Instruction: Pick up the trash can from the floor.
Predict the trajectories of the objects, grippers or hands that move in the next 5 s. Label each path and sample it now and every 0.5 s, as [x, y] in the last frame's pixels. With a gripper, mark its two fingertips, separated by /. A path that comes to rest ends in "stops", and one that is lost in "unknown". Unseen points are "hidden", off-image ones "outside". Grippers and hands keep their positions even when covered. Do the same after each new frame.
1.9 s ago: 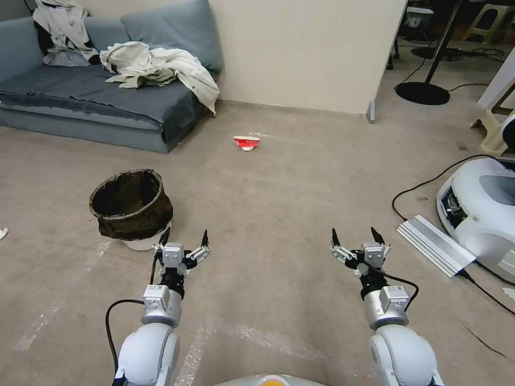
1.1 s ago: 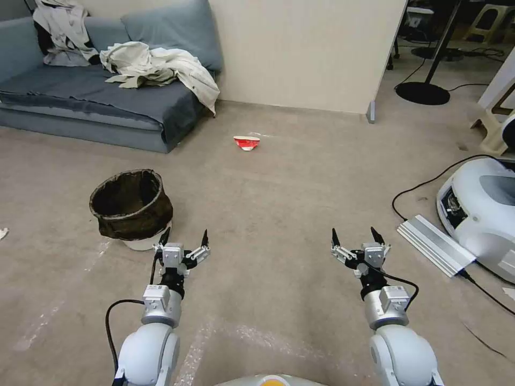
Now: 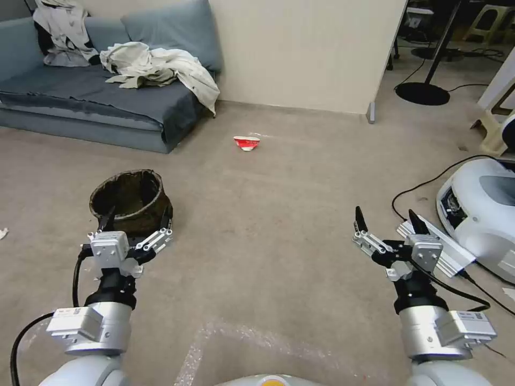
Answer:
white trash can with dark liner: [132, 210] [132, 210] [132, 210] [155, 203] [178, 197] [200, 191] [220, 188] [220, 193] [218, 199] [217, 209] [215, 221]

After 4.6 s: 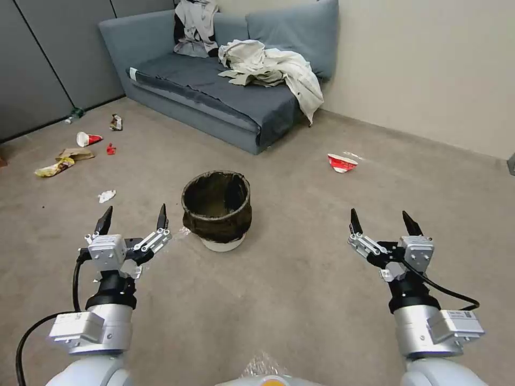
white trash can with dark liner: [216, 211] [214, 223] [212, 235] [209, 248] stops
robot's left gripper: [112, 207]/[165, 204] [113, 208]/[165, 205] [113, 209]/[166, 206] [112, 202]/[159, 201] [139, 203]/[175, 204] [153, 222]/[186, 221] [160, 226]/[190, 227] [164, 222]/[193, 223] [167, 224]/[196, 225] [174, 227]/[191, 228] [181, 230]/[186, 230]
robot's right gripper: [406, 209]/[355, 206] [406, 208]/[355, 206] [405, 209]/[353, 207] [401, 212]/[351, 210] [384, 214]/[339, 213] [379, 216]/[336, 216] [378, 217]/[334, 217] stops

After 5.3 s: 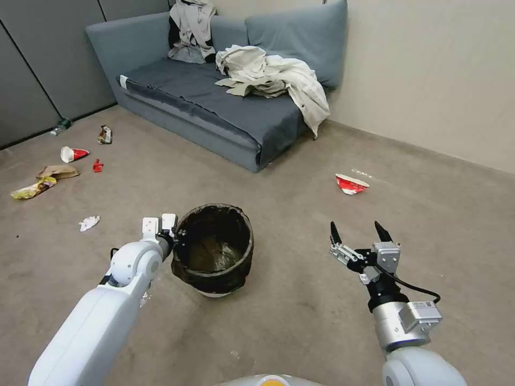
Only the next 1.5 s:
white trash can with dark liner: [212, 250] [216, 217] [227, 208] [233, 213]
robot's left gripper: [184, 229]/[186, 229] [182, 212]/[183, 212] [187, 186]/[187, 187] [190, 194]/[191, 194]

